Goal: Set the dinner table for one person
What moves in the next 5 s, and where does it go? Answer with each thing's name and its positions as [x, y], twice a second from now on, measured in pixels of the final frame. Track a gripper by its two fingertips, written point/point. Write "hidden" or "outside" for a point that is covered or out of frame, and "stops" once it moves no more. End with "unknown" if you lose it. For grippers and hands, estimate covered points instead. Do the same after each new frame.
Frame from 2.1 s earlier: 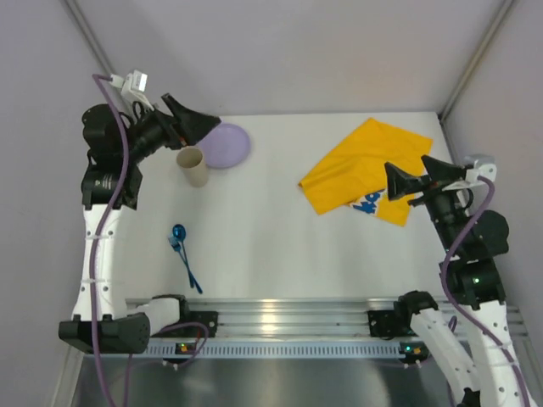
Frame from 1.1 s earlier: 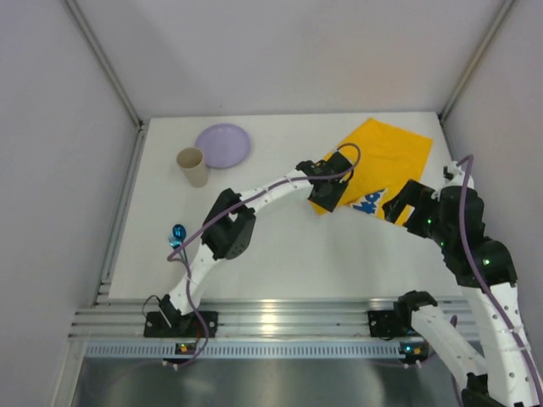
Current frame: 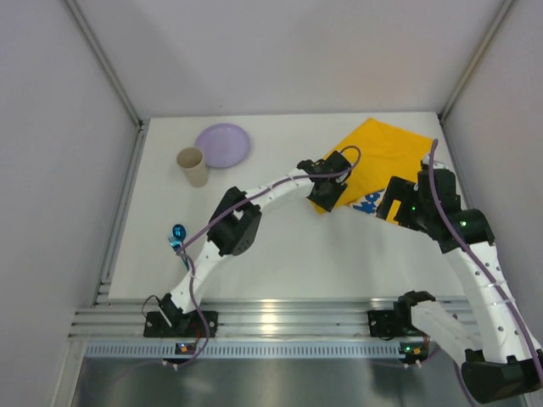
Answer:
yellow Pikachu placemat: [370, 170] [361, 187] [345, 214] [339, 222] [339, 222] [339, 222] [338, 221] [332, 217] [316, 208] stops
robot's left gripper: [319, 205]/[329, 211] [326, 223]/[326, 223] [301, 253]/[328, 250] [333, 209]/[360, 218] [334, 228]/[354, 244] [339, 227]/[357, 242] [345, 230]/[351, 236] [329, 212]/[329, 212] [210, 175]/[236, 165] [252, 188]/[278, 184] [265, 188]/[289, 183]
robot's right gripper: [379, 209]/[411, 219] [377, 210]/[408, 219] [371, 229]/[401, 238] [383, 240]/[409, 254] [398, 229]/[421, 245] [397, 232]/[419, 248] [400, 241]/[413, 251] [389, 261]/[396, 267] [378, 248]/[397, 262] [343, 242]/[354, 246] [342, 234]/[342, 234]

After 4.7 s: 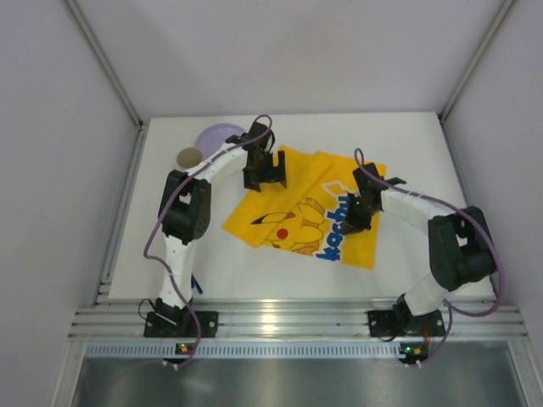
beige cup: [193, 166] [193, 166] [193, 166] [193, 166] [193, 166] [193, 166] [193, 166] [201, 159] [247, 162] [287, 174] [291, 190]
robot's left gripper: [261, 190]/[286, 186] [263, 188]/[286, 183] [246, 189]/[269, 183] [237, 210]/[261, 203] [238, 167]/[266, 160] [179, 177]/[202, 162] [172, 172]/[192, 160] [187, 166]/[187, 166] [227, 145]/[228, 145] [278, 174]/[279, 174] [280, 176]/[281, 176]
robot's right gripper: [342, 232]/[343, 233] [346, 235]/[346, 235] [390, 239]/[390, 239] [385, 231]/[385, 232] [374, 199]/[400, 212] [347, 198]/[376, 205] [347, 205]/[376, 211] [352, 211]/[382, 217] [308, 169]/[336, 170] [297, 172]/[321, 173] [303, 176]/[308, 176]

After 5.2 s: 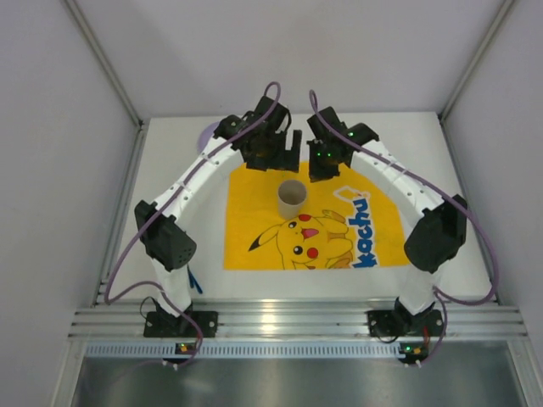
yellow Pikachu placemat: [315, 215] [315, 215] [315, 215] [315, 215] [317, 216] [322, 218] [321, 218] [321, 217] [324, 214] stops
beige cup: [291, 198] [260, 209] [257, 214] [257, 214] [262, 212] [275, 208] [308, 194] [358, 164] [355, 164] [360, 165] [361, 165]
robot's left gripper: [267, 169]/[296, 170] [212, 145]/[240, 137] [165, 204]/[186, 185] [169, 213]/[190, 193] [176, 223]/[197, 204] [180, 222]/[199, 203] [183, 209]/[202, 190] [202, 194]/[221, 177] [201, 173]/[221, 157] [201, 170]/[220, 154] [203, 165]/[220, 150]
robot's right gripper: [312, 180]/[313, 180] [331, 170]/[339, 171] [250, 203]/[275, 195] [234, 215]/[259, 206] [240, 213]/[262, 201] [278, 195]/[279, 194] [318, 175]/[320, 174] [367, 161]/[369, 161] [370, 161]/[372, 162] [359, 160]/[384, 169] [371, 131]/[401, 144]

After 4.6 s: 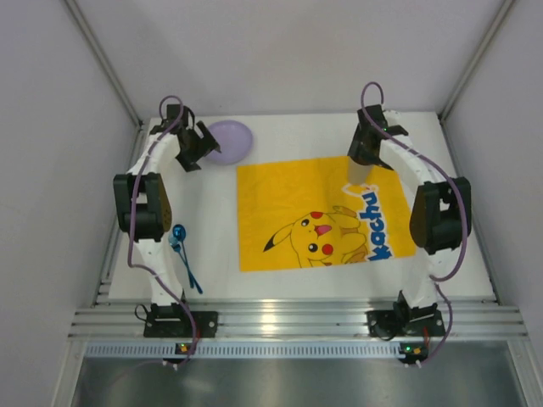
purple plate: [226, 142] [231, 142] [238, 144] [271, 162] [306, 192] [321, 214] [316, 213] stops
blue spoon: [183, 251] [183, 251] [183, 251] [183, 251] [183, 251] [183, 251] [183, 251] [183, 251] [184, 251] [185, 250] [188, 241]
robot's left gripper: [201, 168]/[219, 152] [205, 164]/[220, 152] [217, 158]/[217, 158] [247, 157]/[247, 157] [289, 202]/[289, 202] [287, 209]/[293, 208] [227, 206]/[254, 200] [174, 249]/[190, 236] [180, 253]/[191, 244] [183, 248]/[187, 244] [187, 243]/[187, 243]
robot's right gripper: [359, 157]/[386, 165] [380, 126]/[411, 140] [390, 165]/[423, 179] [388, 164]/[421, 178] [396, 168]/[430, 184] [397, 188]/[431, 203] [392, 192]/[425, 206] [387, 198]/[419, 211] [386, 199]/[419, 212] [386, 198]/[419, 211] [386, 193]/[419, 205]

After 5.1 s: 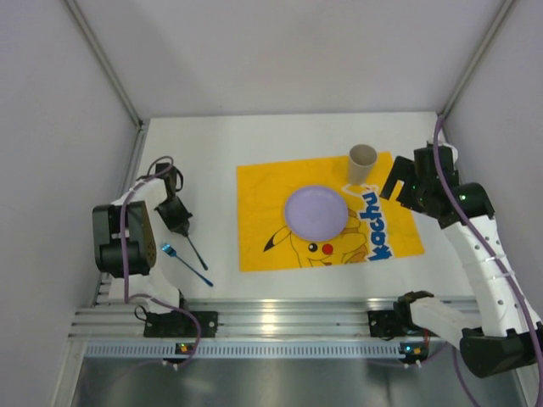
blue spoon: [188, 238] [211, 181] [291, 170] [313, 171] [316, 178] [362, 203] [366, 209] [373, 215] [379, 218] stops
robot's left gripper: [186, 234]/[186, 234] [197, 166]/[197, 166] [298, 158]/[298, 158] [311, 163]/[311, 163] [313, 170]/[314, 170] [253, 195]/[281, 186] [199, 230]/[225, 218] [198, 232]/[224, 219] [198, 233]/[222, 220] [193, 269]/[208, 253] [193, 270]/[204, 257]
robot's right gripper: [386, 192]/[419, 204] [373, 180]/[405, 191] [313, 185]/[338, 188] [308, 193]/[325, 197] [314, 199]/[314, 199] [359, 223]/[359, 223] [369, 228]/[369, 228] [372, 230]/[372, 231] [383, 227]/[399, 228] [387, 207]/[405, 211] [389, 212]/[407, 216]

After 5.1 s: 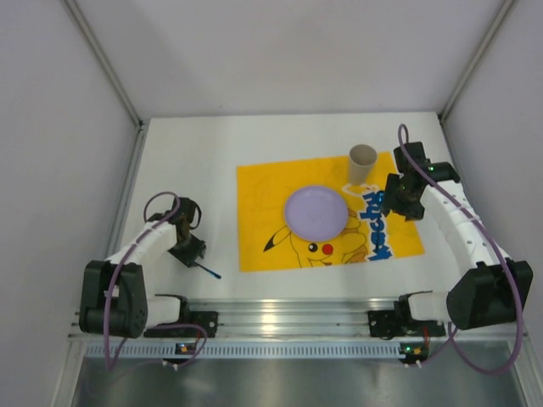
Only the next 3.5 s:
blue fork: [192, 260] [197, 243] [219, 203] [266, 211] stops
robot's left gripper: [195, 265]/[201, 259] [200, 259]/[200, 259] [224, 190]/[224, 190] [266, 213]/[266, 213] [251, 211]/[278, 209] [200, 190]/[232, 184] [176, 195]/[210, 189] [178, 195]/[211, 190]
robot's right gripper: [387, 215]/[405, 218] [387, 216]/[405, 219] [386, 208]/[403, 212] [390, 209]/[408, 213] [384, 202]/[417, 211] [385, 201]/[415, 211] [389, 213]/[415, 227] [391, 213]/[419, 228]

